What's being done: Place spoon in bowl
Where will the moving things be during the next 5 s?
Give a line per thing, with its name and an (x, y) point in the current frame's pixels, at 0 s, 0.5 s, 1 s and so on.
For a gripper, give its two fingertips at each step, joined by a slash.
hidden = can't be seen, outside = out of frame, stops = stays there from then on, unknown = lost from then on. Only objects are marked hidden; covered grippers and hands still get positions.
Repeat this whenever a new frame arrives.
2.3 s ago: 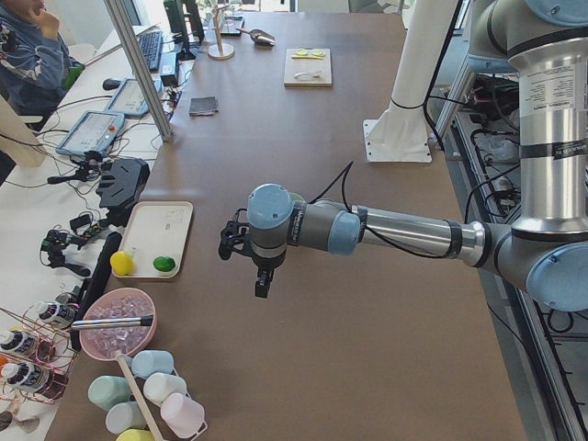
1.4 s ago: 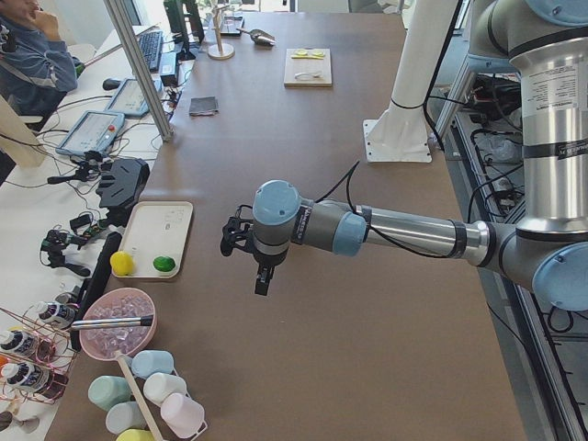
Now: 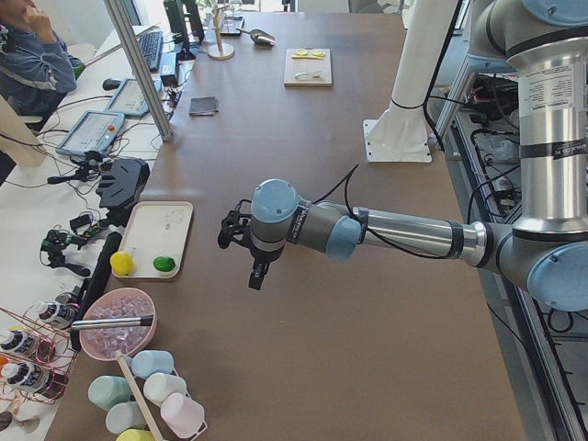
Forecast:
green bowl: hidden hidden hidden (287, 206) (285, 198) (284, 190) (287, 170) (295, 141) (302, 130) (308, 129) (310, 130)
left gripper: (254, 289)/(256, 285) (267, 265)/(270, 261) (275, 246)/(278, 242) (275, 235)/(278, 231) (276, 223)/(278, 220) (277, 212)/(279, 208) (284, 189)/(285, 185) (295, 155)/(296, 152) (303, 142)/(304, 140) (308, 141)/(309, 139) (310, 141)/(311, 139)
right gripper: outside outside (283, 21)/(285, 19) (284, 23)/(286, 21) (283, 26)/(285, 24) (283, 29)/(284, 26) (288, 41)/(288, 39) (296, 62)/(297, 59) (301, 73)/(302, 70) (303, 77)/(304, 74) (304, 76)/(305, 74)

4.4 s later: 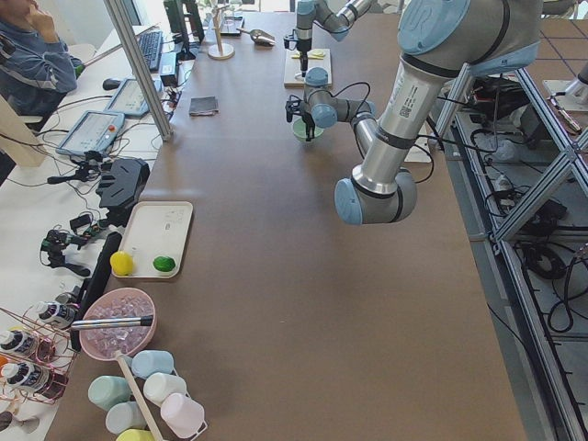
white spoon: (309, 75) (309, 75) (309, 75) (309, 75) (304, 83) (300, 91) (300, 109) (300, 124) (302, 127) stops
left gripper: (308, 141)/(309, 139) (310, 141)/(311, 139) (310, 143)/(311, 140) (310, 146)/(311, 141) (296, 161)/(297, 157) (282, 177)/(284, 173) (271, 198)/(273, 194) (260, 218)/(263, 214) (252, 231)/(255, 226) (244, 244)/(247, 239) (249, 274)/(252, 269)
right gripper: (303, 77)/(304, 74) (304, 76)/(305, 74) (304, 76)/(305, 74) (304, 76)/(305, 74) (297, 82)/(298, 80) (291, 88)/(292, 86) (292, 107)/(293, 104) (292, 117)/(293, 115) (289, 90)/(290, 88) (286, 63)/(287, 61) outside

